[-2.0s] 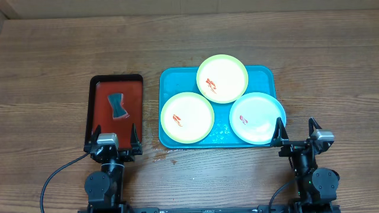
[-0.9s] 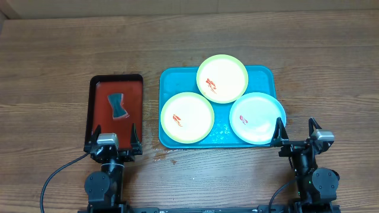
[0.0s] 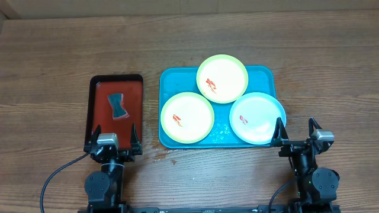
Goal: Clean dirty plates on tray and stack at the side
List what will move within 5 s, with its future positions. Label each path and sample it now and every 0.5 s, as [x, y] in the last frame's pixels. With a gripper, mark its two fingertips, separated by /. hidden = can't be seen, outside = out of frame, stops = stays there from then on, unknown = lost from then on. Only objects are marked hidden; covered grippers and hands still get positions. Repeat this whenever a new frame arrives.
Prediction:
green and pink sponge: [118, 106] [118, 106] [118, 106] [118, 106] [118, 106] [118, 106] [118, 107] [118, 107] [115, 105] [110, 99] [115, 103]
robot's left gripper: [101, 126]/[132, 124] [104, 115]/[134, 121] [106, 108]/[138, 111] [99, 110]/[129, 100] [83, 117]/[108, 97] [95, 111]/[118, 95] [104, 112]/[122, 101] [113, 112]/[119, 109] [115, 110]/[116, 110] [108, 99]/[108, 99] [111, 102]/[111, 102]

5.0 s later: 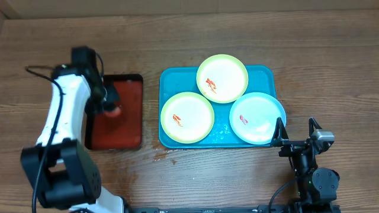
green and pink sponge: [111, 103] [169, 102] [186, 115] [185, 119] stops
robot's left gripper: [111, 106]/[111, 106] [168, 102]/[168, 102] [186, 111]/[187, 111] [180, 115]/[188, 118] [157, 95]/[177, 99] [124, 89]/[151, 83] [125, 89]/[152, 83] [126, 91]/[152, 84] [126, 88]/[152, 81] [140, 91]/[161, 87] [161, 93]/[178, 94]
robot's right gripper: [279, 118]/[309, 119] [279, 118]/[309, 119] [279, 118]/[309, 119] [279, 118]/[309, 119] [279, 118]/[309, 119] [279, 116]/[308, 113] [280, 117]/[311, 106] [235, 84]/[249, 75] [212, 107]/[232, 108] [209, 112]/[218, 111] [209, 116]/[217, 116]

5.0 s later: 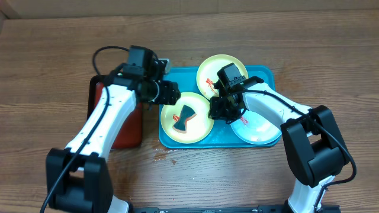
green and pink sponge: [185, 119] [185, 119] [185, 119] [185, 119] [185, 119] [186, 119] [173, 116] [181, 115] [174, 101] [151, 79] [117, 77]
yellow plate: [187, 118] [187, 118] [187, 118] [187, 118] [187, 118] [187, 118] [185, 116] [185, 115] [186, 114] [188, 113] [192, 100]
robot's left gripper: [163, 94]/[179, 95] [178, 109]/[191, 112] [178, 116]/[189, 119] [179, 118]/[187, 120] [183, 120]/[183, 120] [187, 118]/[187, 118] [165, 116]/[165, 116] [186, 108]/[186, 108] [176, 115]/[177, 115] [161, 80]/[161, 80] [108, 77]/[108, 77]
robot's right gripper: [210, 116]/[217, 117] [211, 117]/[216, 118] [211, 117]/[216, 118] [211, 117]/[216, 118] [211, 117]/[216, 117] [212, 117]/[216, 117] [211, 117]/[215, 117] [212, 117]/[215, 117] [213, 117]/[213, 117] [213, 116]/[213, 116] [221, 92]/[222, 92]

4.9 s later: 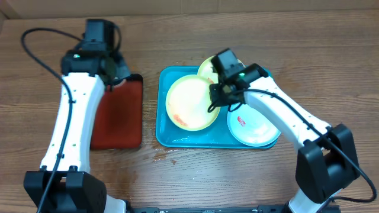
green and pink sponge: [118, 76] [110, 82] [104, 85] stops
yellow plate: [193, 103] [190, 90] [187, 84] [196, 83] [247, 72] [314, 67] [315, 79] [317, 83] stops
yellow plate: [223, 79] [223, 79] [223, 79] [223, 79] [223, 79] [223, 79] [223, 79] [223, 79] [223, 79] [220, 80] [215, 83]
robot's left gripper: [113, 73]/[113, 73] [100, 83]/[100, 83] stops
robot's right gripper: [220, 98]/[220, 98] [211, 72]/[211, 72] [202, 67]/[202, 67] [209, 70]/[209, 70] [268, 66]/[268, 66] [343, 86]/[343, 86] [335, 98]/[340, 102] [316, 67]/[325, 77] [249, 64]/[263, 66] [231, 73]/[245, 70] [229, 77]/[239, 72]

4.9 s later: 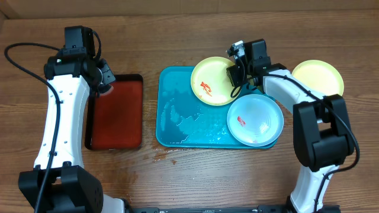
green and pink sponge: [105, 83] [106, 83] [107, 83] [108, 83] [110, 85] [113, 90] [120, 106] [119, 111] [118, 110] [118, 98] [149, 85]
yellow plate: [217, 81] [210, 88] [204, 98] [202, 106] [200, 104] [197, 100] [195, 95] stops
robot's left gripper: [100, 82]/[100, 82] [100, 82]/[101, 82] [104, 82]/[104, 81] [105, 81]/[105, 81] [106, 82]/[106, 82] [111, 87]/[111, 87] [116, 105]/[117, 105] [117, 114]/[117, 114] [113, 107]/[114, 107] [116, 101]/[116, 101] [148, 83]/[148, 83]
robot's right gripper: [229, 75]/[240, 70] [229, 77]/[229, 77] [229, 93]/[229, 93] [219, 87]/[227, 84] [219, 95]/[226, 92] [219, 92]/[220, 92] stops

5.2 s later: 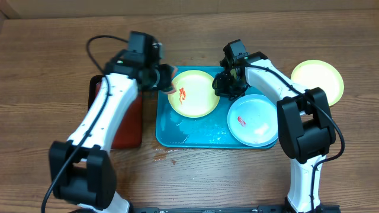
green and pink sponge: [169, 80] [189, 88] [180, 95] [184, 83] [177, 86] [155, 72] [136, 70] [120, 85] [110, 94] stops
yellow plate: [194, 93] [188, 95] [188, 95] [188, 95] [188, 95] [188, 95] [188, 92] [190, 86] [195, 81] [205, 78] [252, 63]
robot's left gripper: [168, 79]/[168, 79] [190, 87]/[190, 87] [176, 95]/[176, 95] [182, 75]/[182, 75] [180, 93]/[180, 93] [164, 79]/[164, 79] [105, 68]/[106, 68] [109, 91]/[110, 91] [106, 93]/[106, 93] stops
robot's right gripper: [218, 95]/[218, 95] [214, 97]/[214, 97] [214, 97]/[214, 97] [214, 97]/[214, 97] [214, 96]/[214, 96] [214, 96]/[214, 96] [213, 95]/[213, 95] [210, 76]/[210, 76] [197, 65]/[197, 65] [222, 63]/[222, 63] [303, 63]/[303, 63]

